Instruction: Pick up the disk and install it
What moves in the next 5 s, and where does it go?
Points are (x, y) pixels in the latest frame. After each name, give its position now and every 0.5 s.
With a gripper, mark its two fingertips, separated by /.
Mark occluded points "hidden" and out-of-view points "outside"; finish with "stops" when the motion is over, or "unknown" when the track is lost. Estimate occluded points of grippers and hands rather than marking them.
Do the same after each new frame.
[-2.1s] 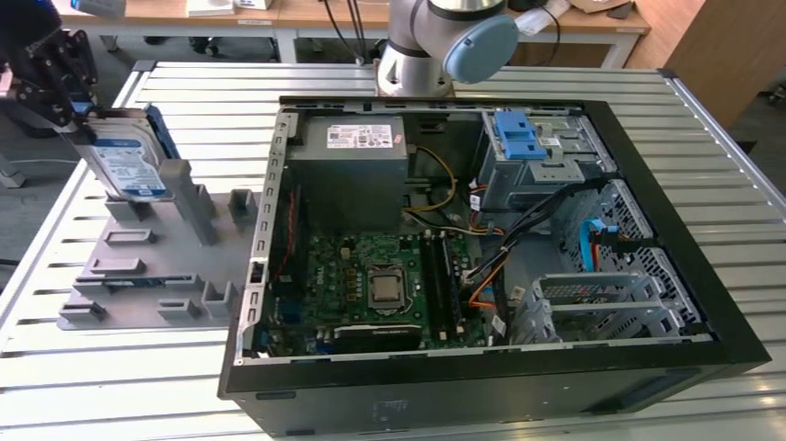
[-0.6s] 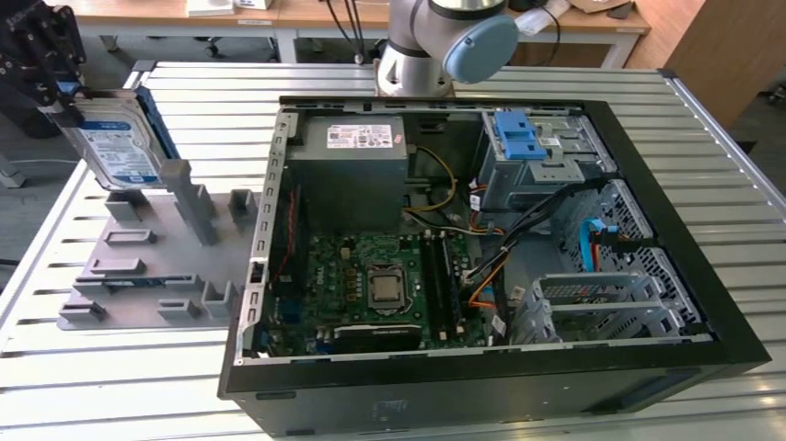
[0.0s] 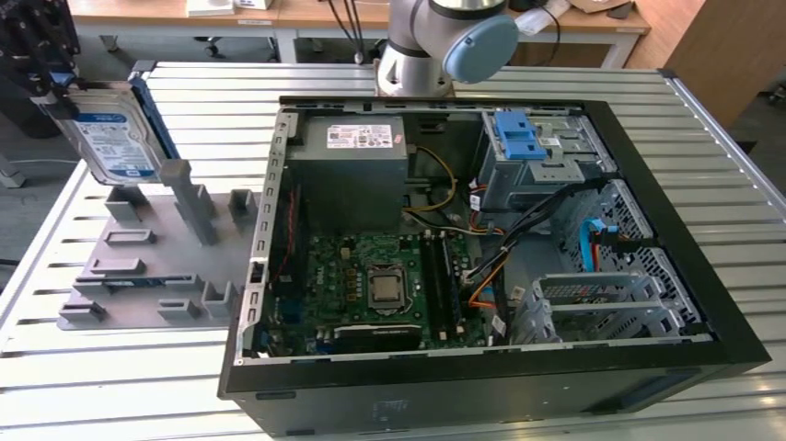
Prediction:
hard disk in blue caddy: (115, 134) (112, 127) (108, 121) (104, 115) (102, 110) (99, 105) (96, 100) (93, 94) (89, 89) (86, 83) (84, 81)
gripper: (85, 109)/(73, 123) (81, 102)/(69, 117) (76, 96)/(64, 110) (72, 89)/(59, 103) (68, 84)/(55, 98) (65, 78)/(52, 93) (61, 73)/(48, 87) (57, 67)/(44, 81) (53, 61)/(39, 75) (50, 55)/(35, 69) (47, 52)/(33, 66)

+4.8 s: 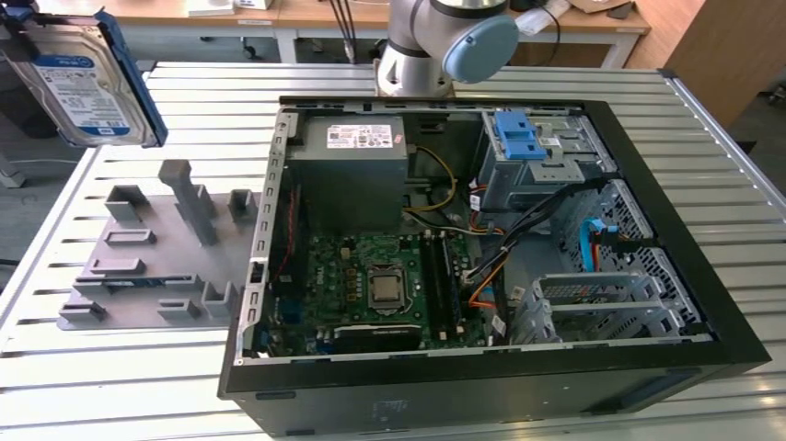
hard disk in blue caddy: (85, 82) (83, 80) (83, 78) (81, 76) (80, 73) (79, 71) (74, 64) (69, 54) (64, 46) (60, 39) (56, 32)
gripper: (48, 53)/(34, 67) (47, 51)/(32, 65) (46, 50)/(31, 64) (45, 48)/(30, 62) (42, 44)/(27, 57) (41, 43)/(27, 57) (36, 36)/(22, 50) (30, 26)/(15, 40) (24, 17)/(8, 30) (18, 7)/(1, 21) outside

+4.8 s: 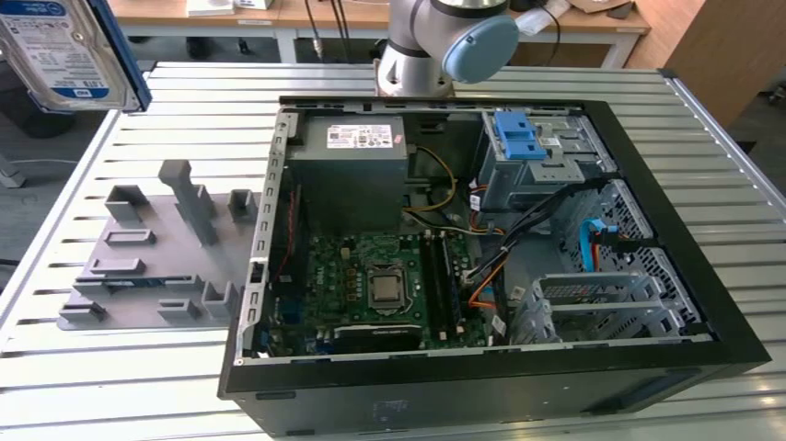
hard disk in blue caddy: (58, 34) (53, 27) (51, 23) (51, 22) (55, 22) (62, 22) (69, 22) (79, 22) (87, 22) (95, 22) (104, 22)
gripper: (14, 2)/outside outside outside outside outside outside outside outside outside outside outside

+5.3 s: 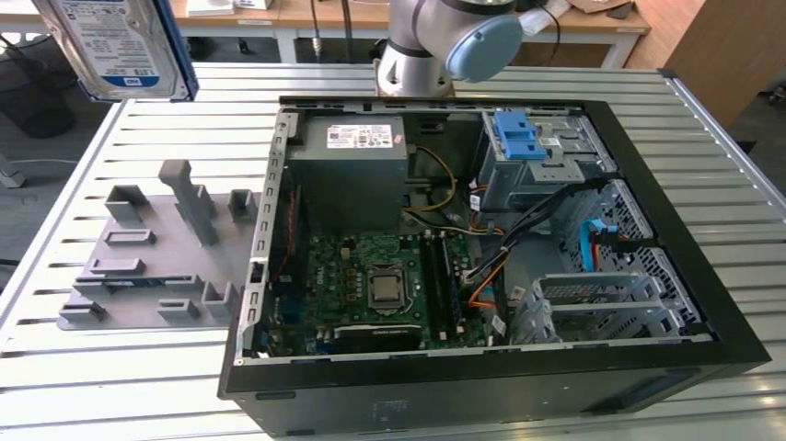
hard disk in blue caddy: (109, 22) (118, 22) (127, 22) (135, 22) (146, 22) (157, 22) (167, 22) (178, 22) (189, 22) (200, 22) (211, 22)
gripper: outside outside outside outside outside outside/(108, 0) outside/(121, 0) outside/(133, 0) outside/(145, 0) outside/(157, 0) outside/(169, 1)

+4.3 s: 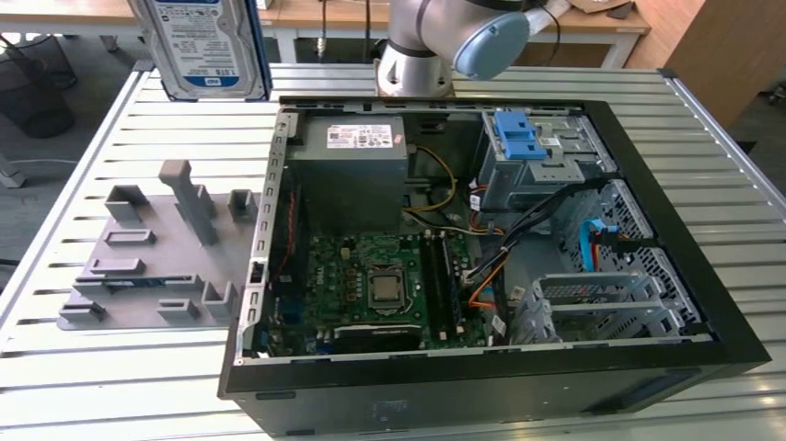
hard disk in blue caddy: (195, 22) (206, 22) (217, 22) (228, 22) (239, 22) (247, 22) (255, 22) (262, 22) (272, 22) (284, 22) (291, 22)
gripper: outside/(152, 0) outside/(164, 1) outside/(176, 1) outside/(187, 1) outside/(197, 1) outside/(206, 1) outside/(215, 1) outside/(224, 1) outside/(237, 1) outside/(246, 1) outside/(253, 1)

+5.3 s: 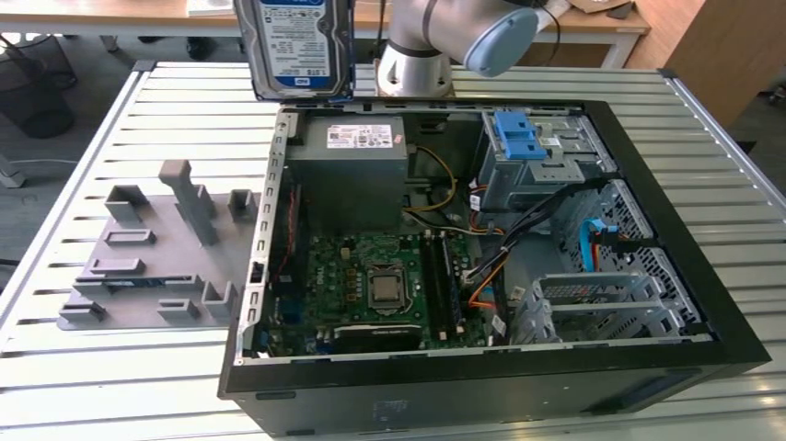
hard disk in blue caddy: (295, 22) (304, 22) (312, 23) (321, 23) (330, 23) (337, 23) (338, 23) (338, 25) (338, 29) (343, 32) (349, 36)
gripper: outside/(258, 1) outside/(266, 1) outside/(277, 2) outside/(287, 2) outside/(296, 2) outside/(304, 2) outside/(306, 2) outside/(306, 2) outside/(305, 6) outside/(304, 12) (312, 2)/(310, 15)

